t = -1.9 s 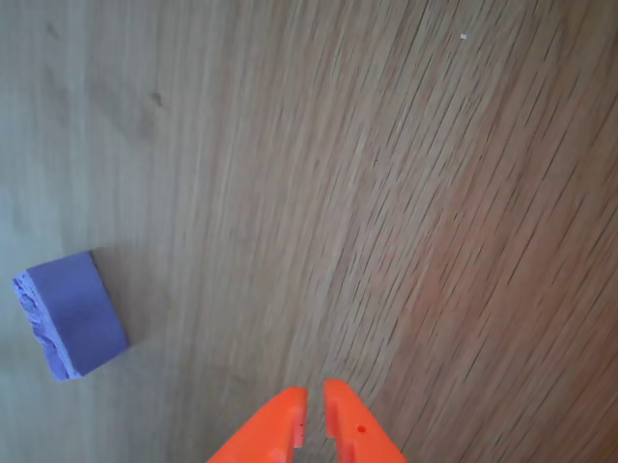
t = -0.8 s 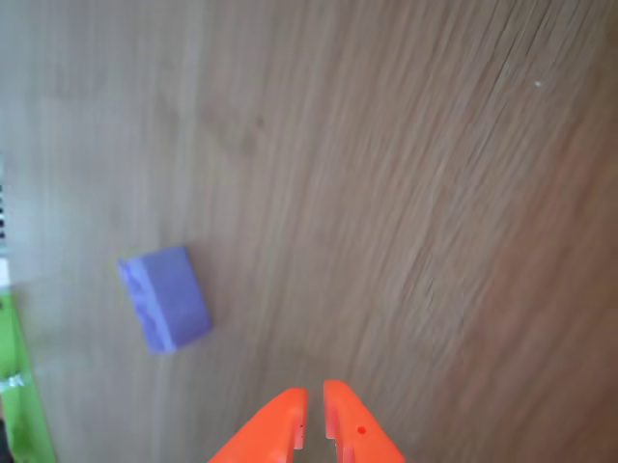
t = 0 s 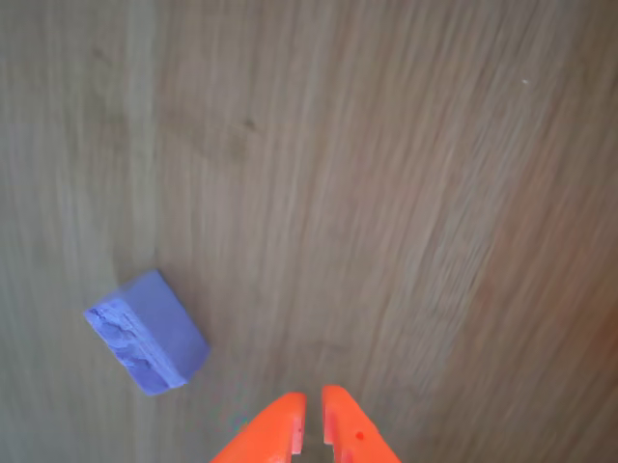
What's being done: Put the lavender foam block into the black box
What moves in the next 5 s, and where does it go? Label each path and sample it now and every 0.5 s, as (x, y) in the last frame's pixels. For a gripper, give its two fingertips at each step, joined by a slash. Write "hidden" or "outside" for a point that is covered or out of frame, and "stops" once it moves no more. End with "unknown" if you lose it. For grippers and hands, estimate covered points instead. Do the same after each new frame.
lavender foam block: (148, 333) (168, 311) (187, 278) (201, 228) (216, 177) (224, 254) (235, 263) (242, 269) (230, 262) (215, 258) (199, 258)
orange two-finger gripper: (299, 394)/(328, 386) (299, 395)/(328, 387) (300, 396)/(328, 388) (300, 396)/(328, 388) (300, 396)/(328, 388) (300, 396)/(329, 389) (300, 396)/(329, 388) (268, 397)/(328, 387) (105, 407)/(329, 386) (49, 408)/(329, 385) (65, 402)/(329, 384)

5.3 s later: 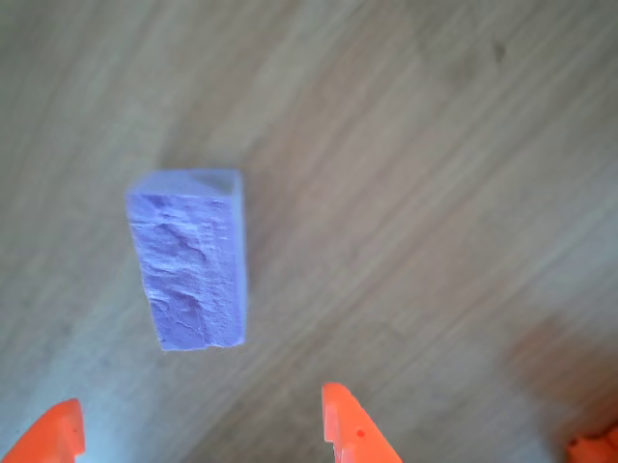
lavender foam block: (189, 258) (217, 293) (245, 329) (273, 365) (274, 364) (274, 363) (274, 363) (321, 371) (350, 376) hidden hidden
orange two-finger gripper: (74, 399)/(329, 384) (118, 398)/(331, 384) (163, 397)/(332, 384) (207, 396)/(334, 384) (208, 396)/(334, 383) (209, 396)/(335, 381) (210, 396)/(335, 380) (264, 391)/(332, 381) (298, 388)/(330, 381) stops

